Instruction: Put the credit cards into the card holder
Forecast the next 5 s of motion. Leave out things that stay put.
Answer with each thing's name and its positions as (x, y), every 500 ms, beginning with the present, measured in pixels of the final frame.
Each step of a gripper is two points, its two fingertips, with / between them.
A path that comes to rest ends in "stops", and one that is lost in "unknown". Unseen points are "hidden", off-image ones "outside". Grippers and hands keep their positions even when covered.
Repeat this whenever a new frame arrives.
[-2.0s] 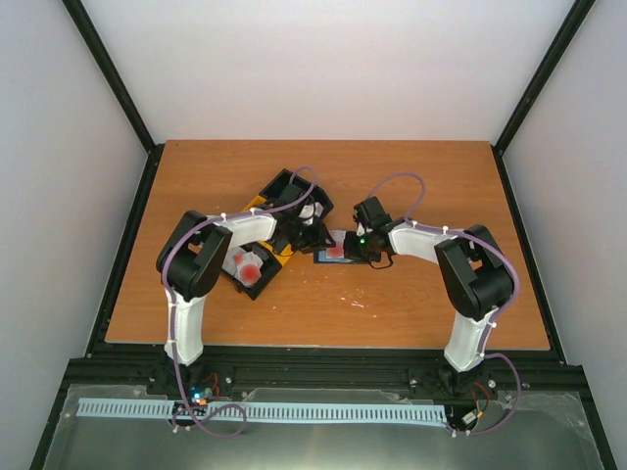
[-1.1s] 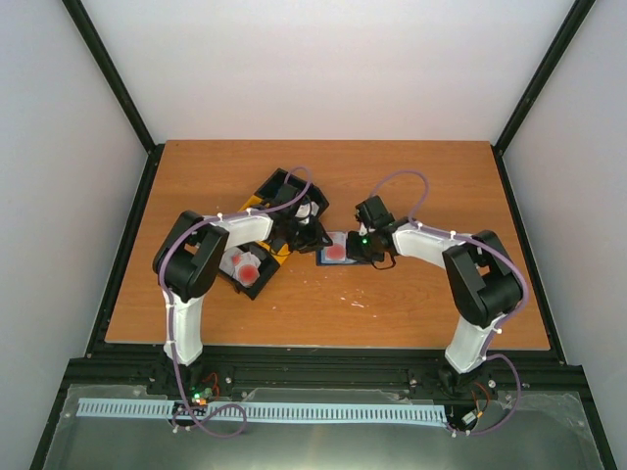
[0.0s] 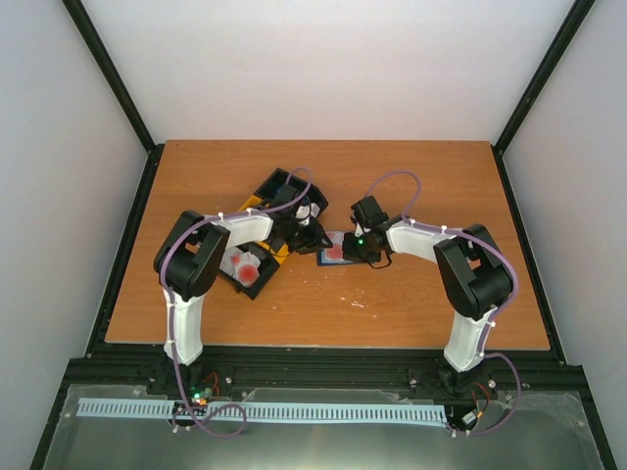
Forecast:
red and white credit card: (334, 246) (334, 246) (335, 245) (336, 243) (337, 242) (337, 243) (339, 245) (350, 247) (355, 246) stops
robot's left gripper: (323, 248)/(331, 245) (325, 248)/(333, 245) (322, 248)/(331, 245) (327, 247)/(333, 244) (333, 251)/(339, 246) (333, 250)/(339, 245) (334, 249)/(338, 246) (344, 249)/(354, 245) (355, 250)/(364, 247) (334, 223)/(349, 222) (302, 235)/(319, 233)
robot's right gripper: (346, 256)/(347, 256) (346, 256)/(347, 256) (346, 255)/(347, 256) (345, 255)/(346, 256) (344, 255)/(345, 256) (344, 255)/(345, 255) (356, 245)/(358, 245) (375, 241)/(378, 242) (381, 238)/(384, 239) (363, 237)/(367, 238) (339, 246)/(348, 247)

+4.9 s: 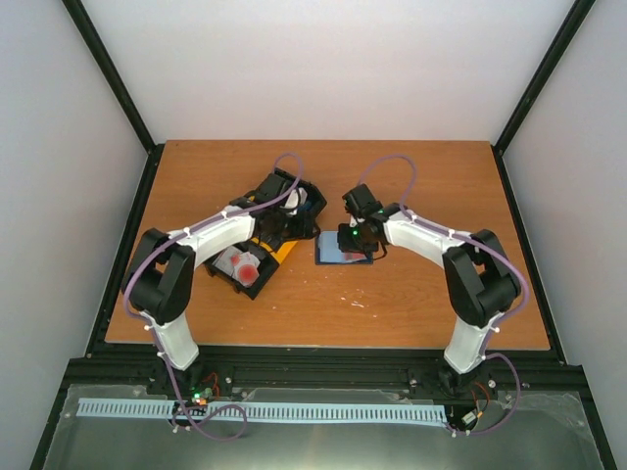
robot's left gripper: (303, 234)/(320, 232) (279, 225)/(297, 221) (231, 267)/(251, 258) (225, 265)/(250, 256) (227, 260)/(251, 254) (227, 256)/(251, 251) (227, 252)/(246, 250) (230, 249)/(249, 249) (234, 248)/(247, 248) (242, 246)/(246, 246) (251, 247)/(253, 247)
robot's right gripper: (341, 246)/(349, 246) (335, 237)/(347, 237) (322, 237)/(334, 237) (324, 244)/(336, 244) (324, 244)/(336, 244) (315, 250)/(327, 248) (287, 249)/(298, 247) stops

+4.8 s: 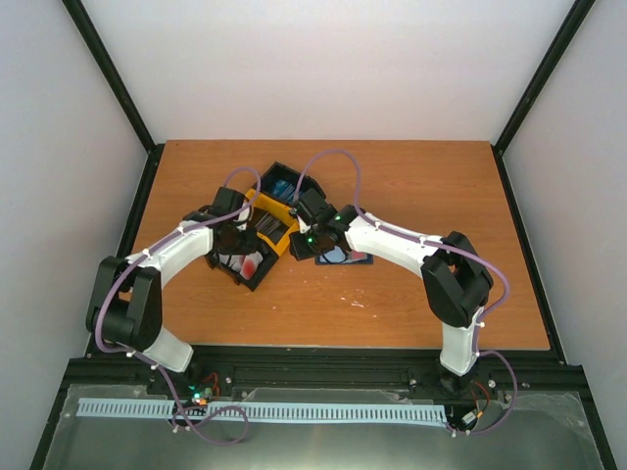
red and white credit card: (251, 264) (252, 265) (252, 265) (251, 266) (255, 268) (258, 271) (258, 272) (256, 264) (272, 235) (289, 211) (293, 200)
robot's left gripper: (249, 246)/(250, 246) (250, 259)/(259, 258) (240, 257)/(256, 256) (243, 259)/(255, 258) (245, 264)/(256, 262) (258, 269)/(265, 268) (260, 271)/(266, 270) (253, 260)/(254, 260) (263, 238)/(263, 238) (289, 199)/(289, 199) (289, 201)/(288, 201)
robot's right gripper: (291, 252)/(302, 249) (291, 252)/(302, 249) (291, 252)/(302, 249) (292, 251)/(303, 249) (292, 251)/(303, 248) (293, 253)/(304, 250) (294, 254)/(305, 251) (293, 249)/(305, 246) (287, 231)/(301, 231) (300, 200)/(305, 200) (306, 195)/(306, 195)

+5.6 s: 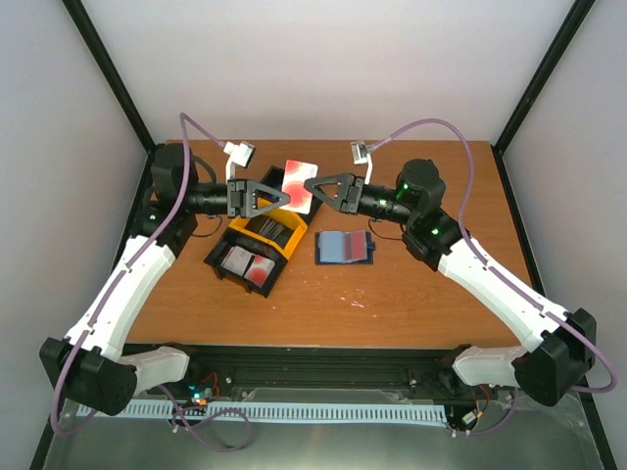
red and white credit card: (298, 187) (298, 183) (297, 180) (295, 180) (295, 182) (291, 185) (266, 189) (243, 196) (237, 203) (240, 206) (262, 216)
red and white credit card: hidden hidden hidden hidden hidden (315, 167) (303, 190) (275, 230) (256, 260) (258, 267) (259, 270)
robot's left gripper: (289, 199)/(289, 199) (288, 194)/(288, 194) (288, 193)/(288, 193) (287, 192)/(287, 192) (287, 197)/(287, 197) (284, 198)/(284, 198) (261, 193)/(261, 193) (237, 208)/(237, 208) (236, 214)/(236, 214) (237, 216)/(237, 216) (248, 220)/(248, 220)
robot's right gripper: (306, 184)/(309, 186) (312, 198)/(312, 198) (311, 202)/(311, 201) (307, 194)/(308, 194) (298, 187)/(298, 187) (304, 187)/(305, 187) (317, 179)/(317, 179) (268, 255)/(269, 255) (255, 264)/(256, 264) (254, 262)/(262, 262) (279, 242)/(294, 243)

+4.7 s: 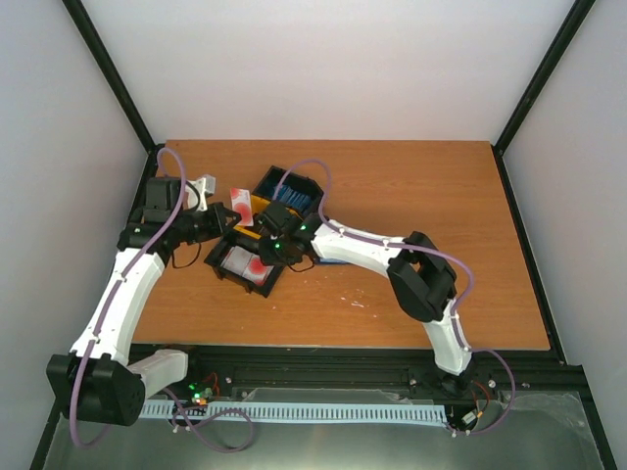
red and white credit card: (241, 208) (280, 223) (320, 238) (334, 242) (338, 243) (341, 245) (342, 246) (343, 245) (345, 245) stops
robot's left gripper: (239, 217)/(239, 217) (272, 231)/(272, 231) (319, 245)/(320, 245) (334, 245)/(335, 245) (337, 251)/(337, 251) (340, 254)/(340, 254) (340, 256)/(340, 256) (340, 255)/(340, 255) (342, 255)/(343, 255) (347, 256)/(347, 256) (339, 259)/(352, 250)
robot's right gripper: (261, 258)/(273, 258) (324, 233)/(337, 236) (362, 241)/(367, 243) (369, 253)/(373, 254) (370, 250)/(376, 252) (361, 248)/(369, 250) (366, 254)/(370, 254) stops

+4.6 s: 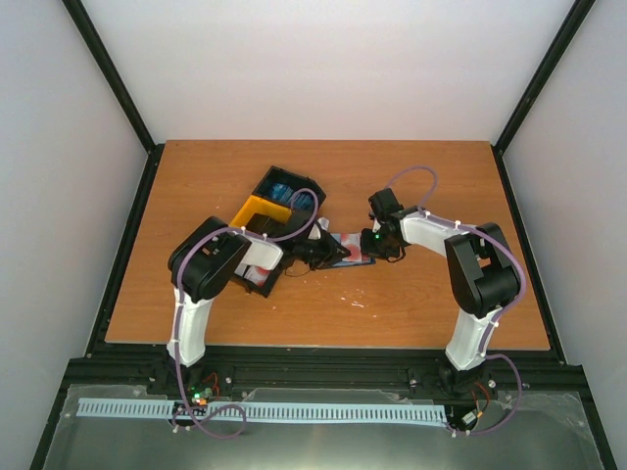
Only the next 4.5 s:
robot's left gripper: (346, 257)/(350, 255) (337, 258)/(351, 250) (338, 257)/(343, 255) (344, 256)/(346, 255) (340, 258)/(348, 255) (341, 258)/(345, 256) (348, 258)/(352, 256) (338, 253)/(350, 250) (309, 261)/(315, 259) (305, 269)/(309, 267)
robot's right gripper: (365, 253)/(369, 254) (364, 253)/(367, 253) (363, 253)/(366, 253) (363, 253)/(366, 254) (363, 253)/(367, 253) (367, 248)/(374, 250) (368, 255)/(372, 256) (372, 244)/(377, 245) (334, 243)/(347, 241) (320, 258)/(336, 253)

